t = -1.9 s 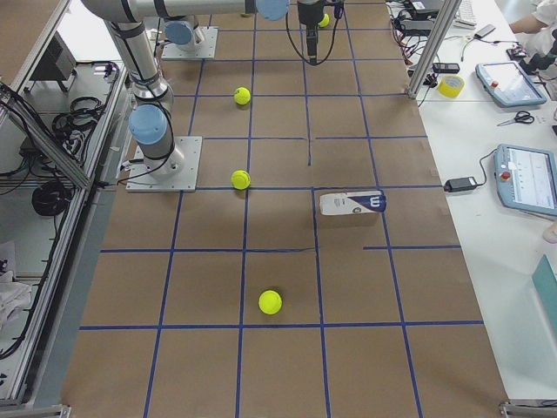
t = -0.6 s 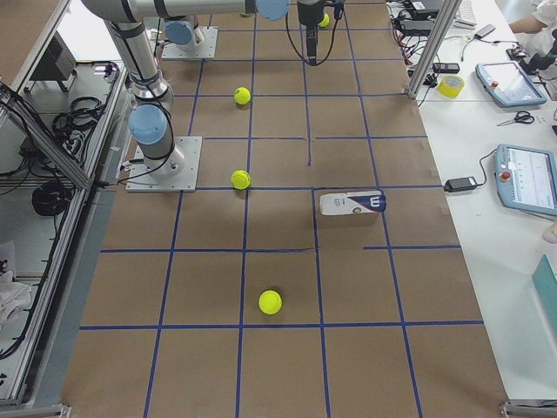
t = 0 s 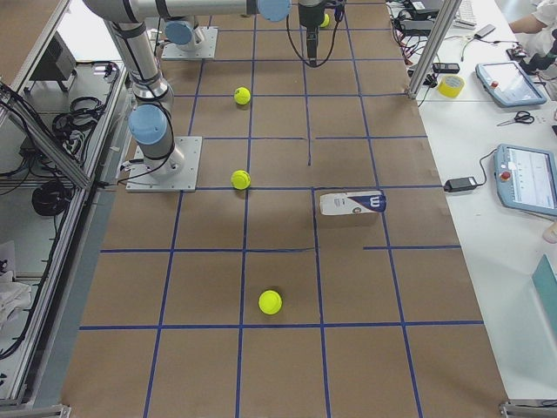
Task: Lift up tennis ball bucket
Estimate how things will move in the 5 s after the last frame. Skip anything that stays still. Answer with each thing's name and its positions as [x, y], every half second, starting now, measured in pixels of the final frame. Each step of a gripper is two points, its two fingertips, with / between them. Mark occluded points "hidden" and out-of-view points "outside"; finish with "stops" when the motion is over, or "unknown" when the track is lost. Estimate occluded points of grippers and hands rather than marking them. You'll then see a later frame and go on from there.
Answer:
white and blue tennis ball can: [352, 203] [352, 203] [352, 203] [352, 203] [352, 203] [352, 203] [355, 190] [359, 163] [364, 135] [360, 112] [353, 92]
robot's right gripper: [316, 52]/[315, 69] [332, 85]/[328, 103] [348, 134]/[347, 154] [353, 180]/[354, 200] [350, 196]/[353, 217] [347, 199]/[350, 220] [347, 201]/[349, 216] [354, 186]/[357, 201] [361, 139]/[364, 152] [354, 106]/[355, 119] [341, 84]/[351, 92]

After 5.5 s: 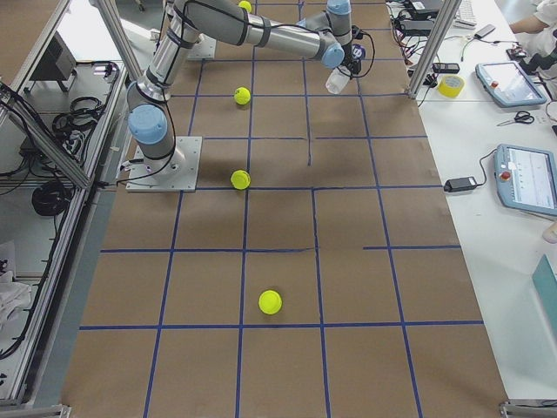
white and blue tennis ball can: [346, 70] [341, 72] [336, 74] [333, 75] [329, 74] [325, 74] [316, 75] [309, 75] stops
robot's left gripper: outside outside outside outside outside outside [319, 13]/[323, 14] [316, 33]/[320, 32] [312, 47]/[316, 46] [308, 55]/[314, 54] [305, 62]/[310, 62]
robot's right gripper: [335, 73]/[349, 74] [329, 77]/[344, 74] [326, 81]/[342, 77] [326, 78]/[345, 73] [332, 62]/[353, 56] [344, 62]/[369, 59] [340, 71]/[366, 72] [334, 61]/[349, 72] [330, 54]/[334, 71] [316, 46]/[314, 64] [310, 46]/[308, 64]

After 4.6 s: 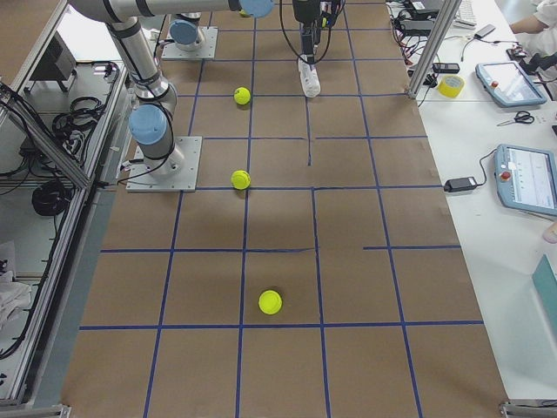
white and blue tennis ball can: [309, 75] [309, 75] [313, 68] [318, 60] [325, 52] [334, 44] [342, 39] [340, 42] [338, 46] stops
robot's left gripper: [308, 56]/[313, 55] [304, 63]/[310, 62] [304, 65]/[309, 65] [320, 53]/[320, 53] [335, 36]/[335, 36] [340, 30]/[340, 30] [345, 34]/[345, 34] [342, 43]/[342, 43] [340, 44]/[341, 48] [337, 33]/[340, 43] [332, 11]/[335, 22]

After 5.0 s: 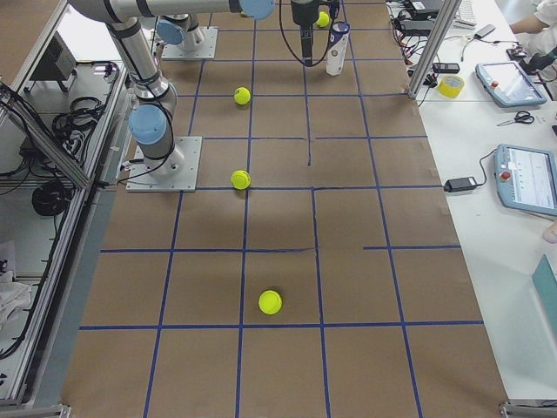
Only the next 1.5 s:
robot's left gripper: [332, 13]/[335, 23] outside/[323, 0] outside outside

